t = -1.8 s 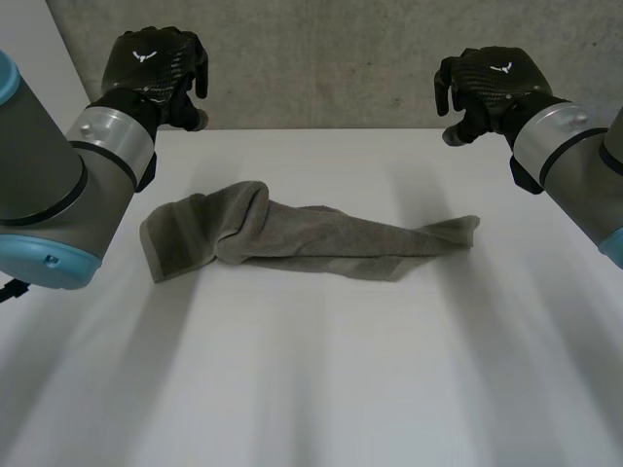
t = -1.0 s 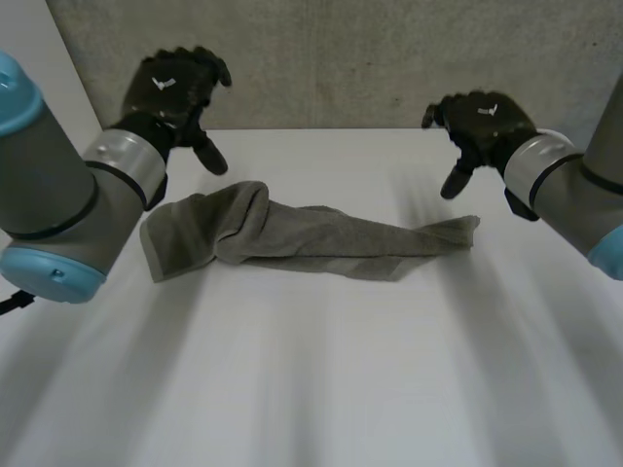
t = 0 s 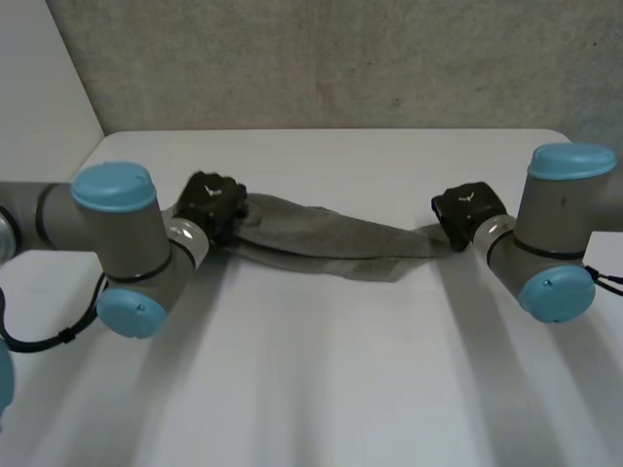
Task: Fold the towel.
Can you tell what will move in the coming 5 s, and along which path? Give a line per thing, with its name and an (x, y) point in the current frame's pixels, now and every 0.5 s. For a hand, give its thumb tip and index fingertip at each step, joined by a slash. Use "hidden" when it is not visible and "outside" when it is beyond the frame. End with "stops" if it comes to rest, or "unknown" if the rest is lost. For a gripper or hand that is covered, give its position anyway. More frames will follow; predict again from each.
gray towel: (295, 239) (229, 199) (273, 236) (278, 262) (280, 272) (287, 258) (291, 246) (295, 190) (314, 122) (330, 256) (321, 280)
left hand: (229, 238)/(241, 212) (180, 122)/(185, 90) (284, 204)/(297, 146) (275, 263)/(295, 190) (257, 292)/(276, 239) (242, 277)/(257, 241) (218, 243)/(232, 212) (198, 222)/(211, 195) outside (144, 233)/(157, 214) (128, 259)/(139, 227)
right hand: (457, 247)/(439, 216) (474, 144)/(464, 131) (449, 202)/(424, 141) (410, 240)/(381, 181) (387, 268)/(364, 214) (386, 251)/(372, 214) (414, 215)/(396, 187) (440, 197)/(416, 167) outside (414, 217)/(385, 197) (440, 296)/(404, 257)

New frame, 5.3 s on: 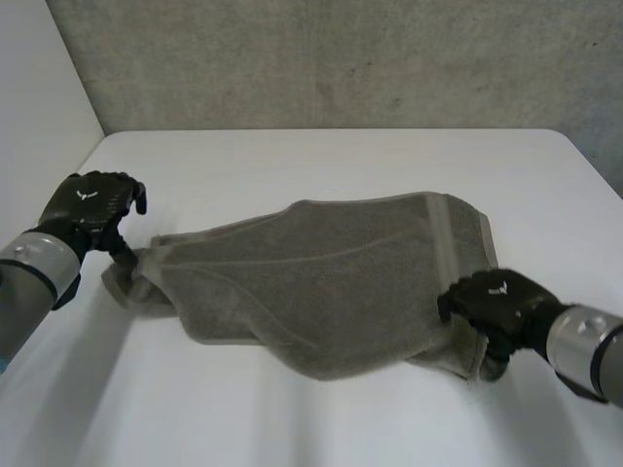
gray towel: (321, 279) (321, 279) (322, 277) (323, 274) (325, 271) (325, 270) (326, 270) (329, 266) stops
left hand: (130, 265)/(141, 211) (140, 316)/(161, 256) (145, 342)/(168, 281) (154, 342)/(176, 285) (176, 292)/(192, 240) (176, 292)/(191, 234) (164, 330)/(184, 287) (172, 313)/(192, 263) (175, 264)/(189, 239) (162, 248)/(180, 221) (161, 258)/(171, 235)
right hand: (489, 375)/(445, 318) (480, 372)/(446, 326) (472, 348)/(449, 319) (476, 321)/(460, 292) (477, 317)/(463, 288) (477, 319)/(463, 290) (476, 321)/(461, 293) (474, 326)/(458, 298) (473, 333)/(456, 306) stops

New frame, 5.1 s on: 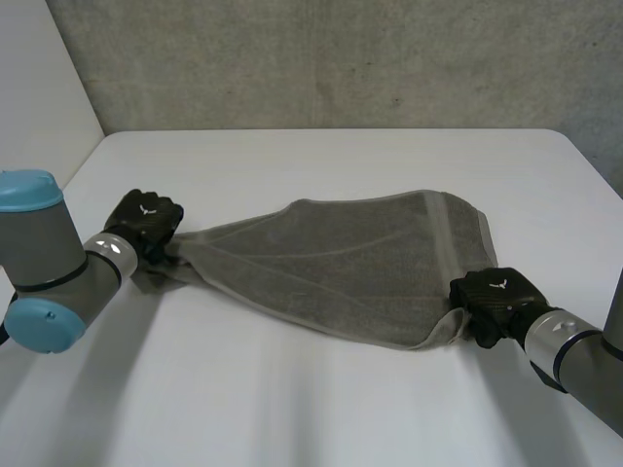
gray towel: (329, 266) (331, 242) (332, 218) (334, 195) (314, 130) (304, 218) (309, 250) (321, 265) (326, 272) (326, 262) (326, 263)
left hand: (161, 260)/(169, 238) (155, 218)/(166, 199) (150, 176)/(162, 161) (144, 134)/(159, 122) (156, 176)/(163, 161) (137, 206)/(144, 193) (114, 229)/(122, 216) (106, 233)/(116, 220) (133, 229)/(145, 222) (146, 216)/(155, 197) (148, 233)/(156, 194)
right hand: (473, 335)/(457, 307) (489, 259)/(471, 235) (505, 184)/(486, 162) (521, 109)/(501, 90) (450, 204)/(424, 182) (463, 236)/(434, 215) (505, 255)/(473, 233) (542, 254)/(509, 230) (500, 248)/(477, 227) (485, 219)/(459, 182) (501, 229)/(455, 166)

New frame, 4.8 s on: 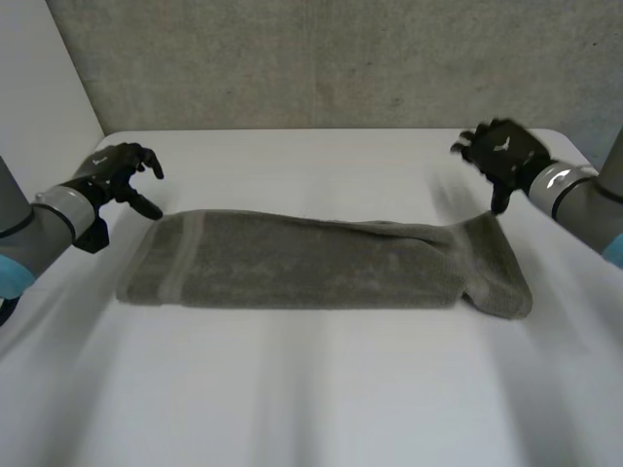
gray towel: (326, 263) (326, 263) (326, 263) (333, 259) (383, 263) (360, 270) (346, 274) (339, 276) (339, 276) (343, 275) (310, 281)
left hand: (157, 214)/(160, 176) (135, 261)/(152, 221) (139, 290)/(158, 250) (145, 296)/(160, 260) (144, 300)/(168, 249) (155, 264)/(172, 207) (190, 275)/(212, 215) (216, 290)/(242, 230) (219, 295)/(246, 234) (218, 290)/(244, 229) (211, 247)/(230, 182)
right hand: (497, 209)/(455, 149) (506, 260)/(457, 192) (521, 301)/(486, 262) (531, 282)/(517, 257) (590, 266)/(573, 239) (366, 262)/(332, 218) (391, 291)/(349, 233) (445, 314)/(405, 257) (450, 315)/(424, 280) (460, 283)/(441, 253) (311, 310)/(273, 273)

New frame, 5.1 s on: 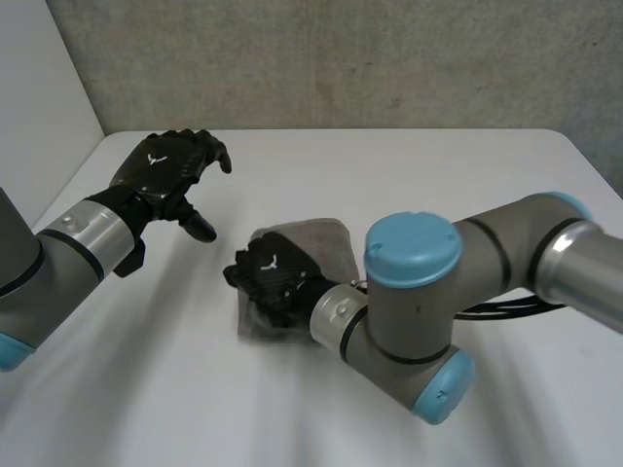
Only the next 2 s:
left hand: (209, 236)/(227, 170) (248, 269)/(258, 209) (257, 271)/(261, 210) (219, 230)/(222, 155) (197, 205)/(199, 122)
right hand: (273, 319)/(231, 280) (327, 303)/(295, 239) (385, 269)/(364, 185) (447, 208)/(439, 110) (484, 172)/(484, 65)

